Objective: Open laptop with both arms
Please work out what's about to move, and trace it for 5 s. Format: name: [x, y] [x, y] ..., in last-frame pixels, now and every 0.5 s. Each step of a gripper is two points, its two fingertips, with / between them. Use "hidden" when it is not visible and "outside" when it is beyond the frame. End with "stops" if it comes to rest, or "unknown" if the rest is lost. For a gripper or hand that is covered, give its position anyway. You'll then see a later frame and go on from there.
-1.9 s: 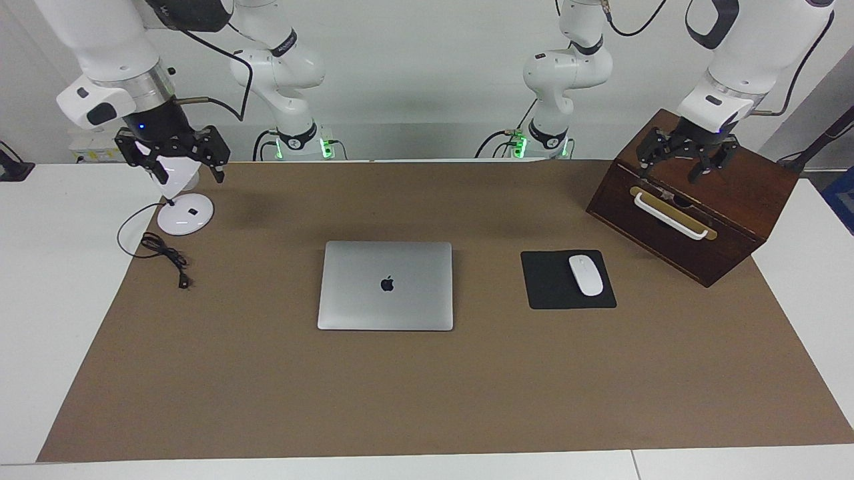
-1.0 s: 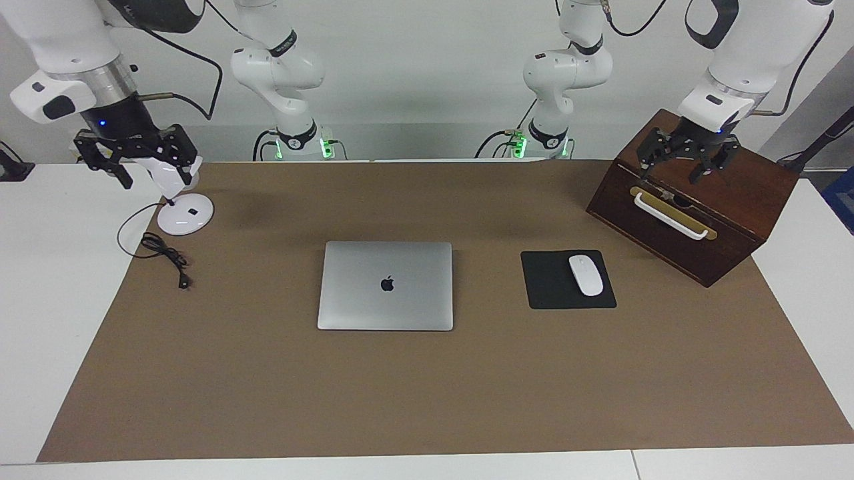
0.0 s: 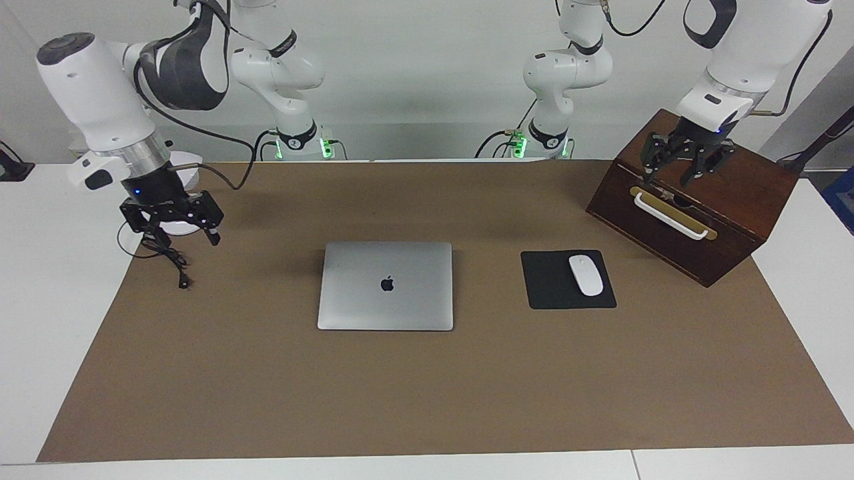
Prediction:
robot's left gripper: [649, 180]/[683, 183] [668, 187]/[668, 187] [630, 212]/[631, 212] [581, 215]/[581, 215] [543, 213]/[543, 213] [509, 220]/[510, 220] [470, 235]/[470, 235] [459, 244]/[459, 244] [452, 254]/[452, 255] [447, 261]/[447, 261] [444, 262]/[444, 263]
robot's right gripper: [170, 246]/[216, 243] [239, 255]/[269, 257] [291, 242]/[313, 243] [320, 225]/[336, 226] [331, 220]/[343, 224] [348, 225]/[360, 232] [351, 231]/[365, 239] [355, 237]/[369, 246] [357, 242]/[370, 251] stops

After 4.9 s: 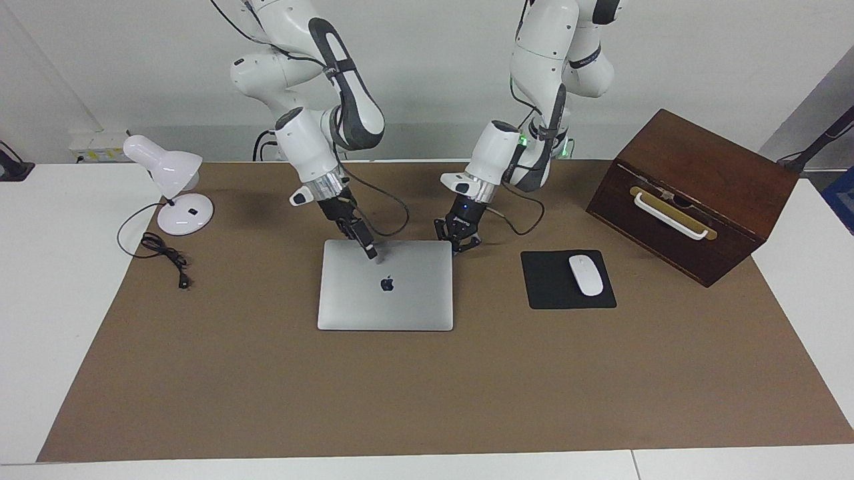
robot's left gripper: [444, 262]/[444, 263] [444, 263]/[444, 263] [444, 263]/[444, 263] [444, 263]/[444, 263] [444, 263]/[444, 263] [444, 263]/[444, 263] [446, 264]/[446, 264] [449, 254]/[449, 254] [485, 228]/[485, 228] [539, 203]/[545, 205] [598, 183]/[637, 186]
robot's right gripper: [358, 248]/[372, 257] [360, 252]/[374, 261] [362, 259]/[375, 267] [356, 276]/[370, 282] [353, 297]/[367, 303] [354, 302]/[369, 308] [358, 300]/[373, 306] [355, 282]/[370, 285] [347, 248]/[360, 247] [277, 218]/[305, 214] [193, 206]/[240, 204]

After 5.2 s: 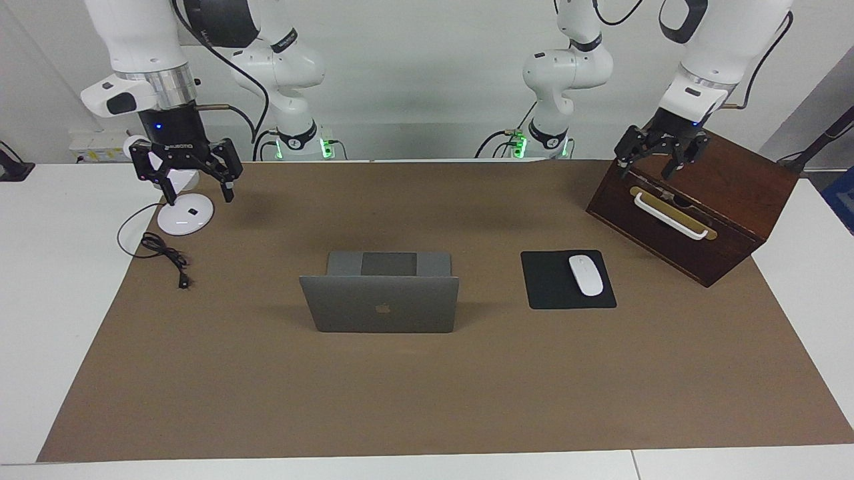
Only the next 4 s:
robot's left gripper: [624, 175]/[665, 176] [646, 164]/[690, 163] [639, 162]/[683, 161] stops
robot's right gripper: [174, 200]/[227, 199] [160, 187]/[214, 189] [161, 202]/[215, 203] [157, 204]/[212, 205] [152, 202]/[205, 202] [168, 190]/[218, 188] [169, 180]/[219, 179] stops

